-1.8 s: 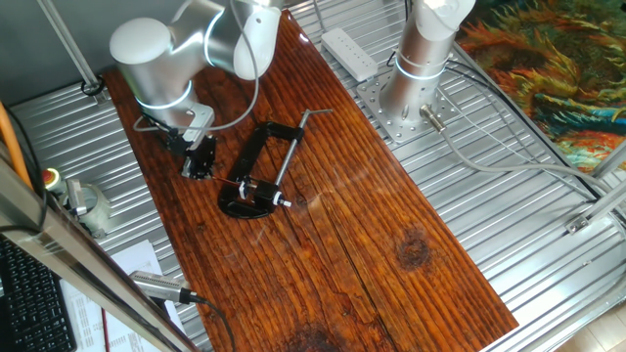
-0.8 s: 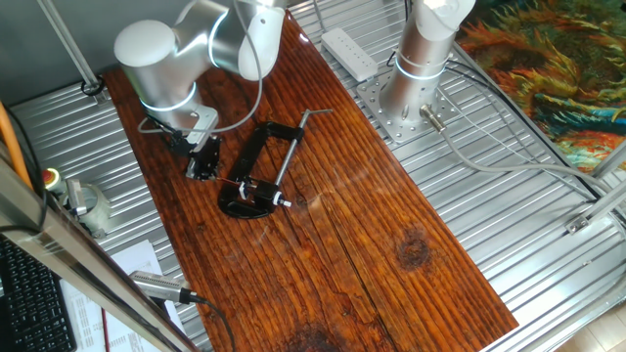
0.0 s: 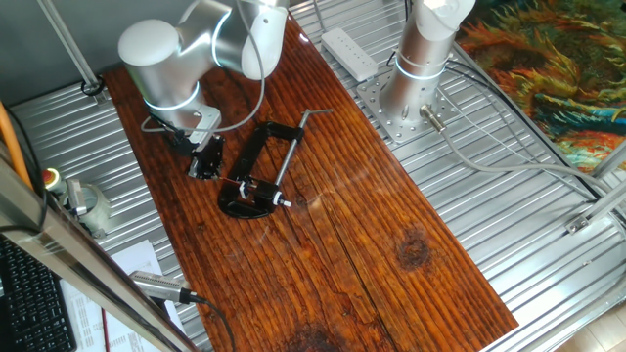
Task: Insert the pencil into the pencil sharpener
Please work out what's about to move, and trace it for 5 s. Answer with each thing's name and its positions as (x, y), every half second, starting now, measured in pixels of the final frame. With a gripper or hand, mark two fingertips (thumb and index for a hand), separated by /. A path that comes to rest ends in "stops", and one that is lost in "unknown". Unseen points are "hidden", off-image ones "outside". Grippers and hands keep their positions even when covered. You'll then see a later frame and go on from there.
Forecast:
gripper: (216, 177)/(215, 178) (218, 177)/(217, 179) (220, 177)/(219, 179) (222, 178)/(221, 180) (226, 179)/(225, 180) (227, 179)/(226, 180) stops

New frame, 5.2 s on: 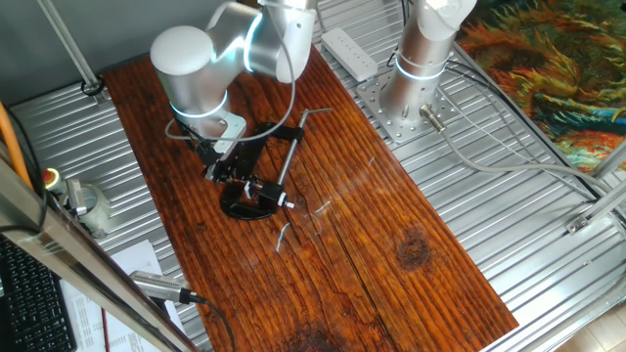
gripper: (231, 178)/(230, 179) (234, 176)/(230, 181) (234, 171)/(226, 183) (225, 164)/(216, 176) (223, 160)/(215, 172) (223, 162)/(221, 165) (227, 162)/(227, 162) stops

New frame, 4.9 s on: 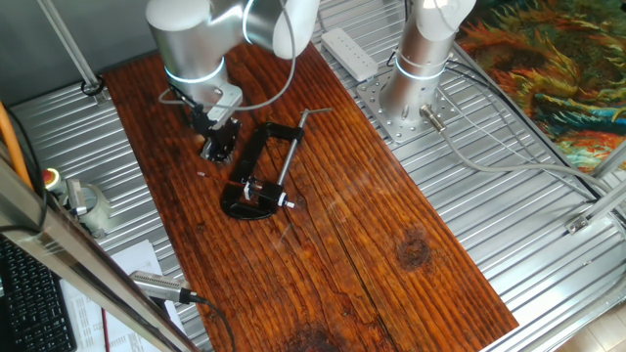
human hand: outside outside (173, 201)/(189, 193) (181, 188)/(199, 172) (182, 187)/(200, 171) (183, 187)/(200, 170) outside outside outside outside outside
gripper: (226, 161)/(226, 161) (225, 161)/(225, 161) (225, 161)/(225, 161) (226, 160)/(226, 160) (226, 160)/(226, 160) (226, 161)/(226, 161) (226, 161)/(226, 161) (226, 160)/(226, 160) (225, 159)/(225, 159) (221, 143)/(221, 143) (218, 133)/(218, 133)

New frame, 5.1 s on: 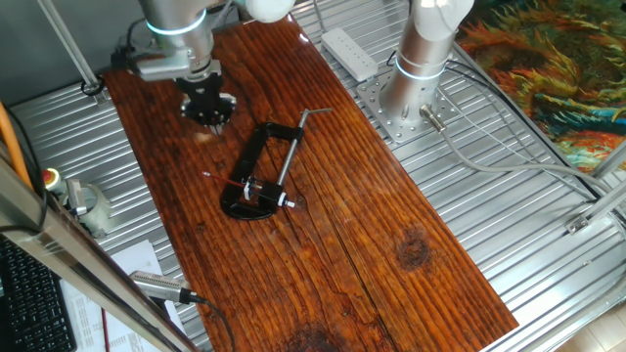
gripper: (217, 131)/(217, 131) (214, 127)/(214, 127) (211, 123)/(211, 123) (194, 112)/(194, 112) stops

